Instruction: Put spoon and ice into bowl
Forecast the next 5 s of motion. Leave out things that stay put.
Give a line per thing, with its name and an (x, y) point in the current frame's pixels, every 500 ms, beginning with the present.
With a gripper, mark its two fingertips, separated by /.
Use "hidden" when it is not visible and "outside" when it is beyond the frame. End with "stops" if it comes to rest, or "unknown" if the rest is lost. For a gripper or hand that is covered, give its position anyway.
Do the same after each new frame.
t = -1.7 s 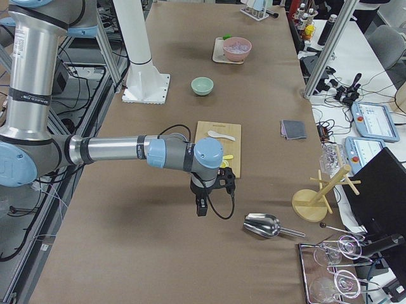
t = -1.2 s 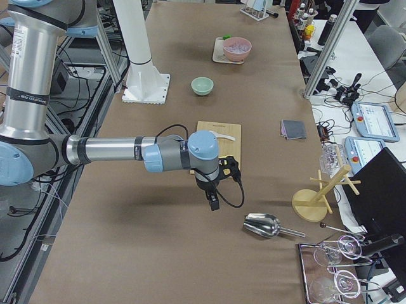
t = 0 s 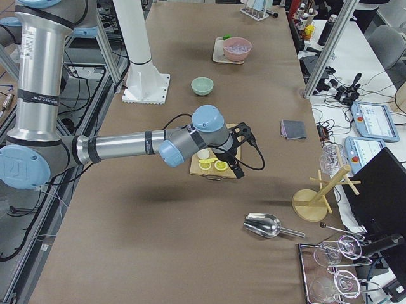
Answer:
robot's left gripper: outside outside (239, 16)/(235, 20) (239, 34)/(234, 38) (239, 43)/(235, 48) (238, 46)/(234, 51) (239, 48)/(235, 53) (239, 49)/(236, 54) stops
robot's right gripper: (230, 158)/(241, 175) (233, 137)/(240, 154) (231, 121)/(236, 136) (228, 111)/(231, 124) stops

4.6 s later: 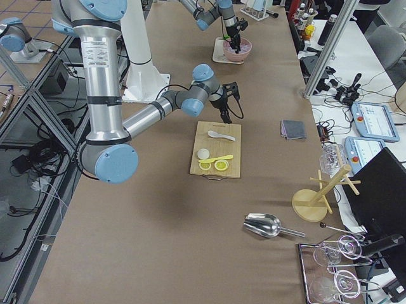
robot's left gripper: (239, 51)/(237, 54) (239, 50)/(237, 52) (238, 48)/(237, 50) (229, 60)/(229, 61) (211, 76)/(210, 77) (202, 82)/(201, 83) (201, 80)/(199, 83) (212, 61)/(209, 64) (235, 27)/(232, 32) (244, 3)/(239, 9) (244, 1)/(240, 6)
robot's right gripper: (227, 109)/(230, 122) (227, 109)/(230, 122) (227, 108)/(230, 121) (228, 111)/(230, 124) (231, 118)/(233, 131) (234, 122)/(235, 133) (235, 123)/(236, 134) (237, 124)/(237, 136) (238, 126)/(236, 138) (232, 128)/(230, 140) (229, 134)/(227, 141)

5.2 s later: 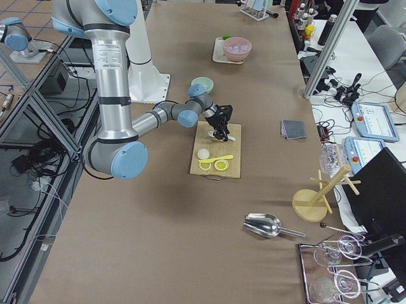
white spoon: (220, 136) (221, 131) (221, 126) (223, 115) (220, 103) (214, 96) (207, 90) stops
robot's left gripper: (244, 1)/(240, 6) (244, 1)/(240, 6) (244, 1)/(240, 6) (244, 1)/(240, 7) outside/(242, 3) outside outside outside outside outside/(230, 3) outside/(230, 2)
robot's right gripper: (228, 134)/(226, 141) (227, 134)/(225, 140) (227, 132)/(226, 134) (228, 116)/(228, 119) (227, 97)/(225, 99) (217, 85)/(215, 86) (211, 84)/(210, 86) (211, 78)/(206, 86) (223, 74)/(220, 85) (239, 90)/(241, 100) (241, 123)/(251, 135)

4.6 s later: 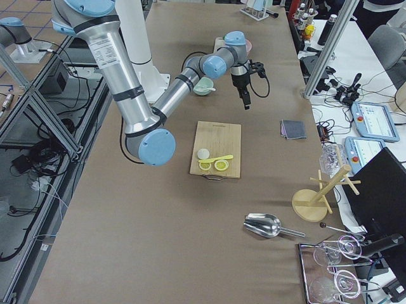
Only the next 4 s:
robot's left gripper: outside/(230, 2) outside/(229, 1) outside outside outside stops
robot's right gripper: (241, 97)/(246, 108) (238, 135)/(249, 149) (215, 180)/(223, 199) (202, 202)/(209, 223) (201, 207)/(209, 228) (201, 204)/(209, 225) (202, 196)/(208, 217) (200, 194)/(206, 215) (200, 194)/(205, 215)

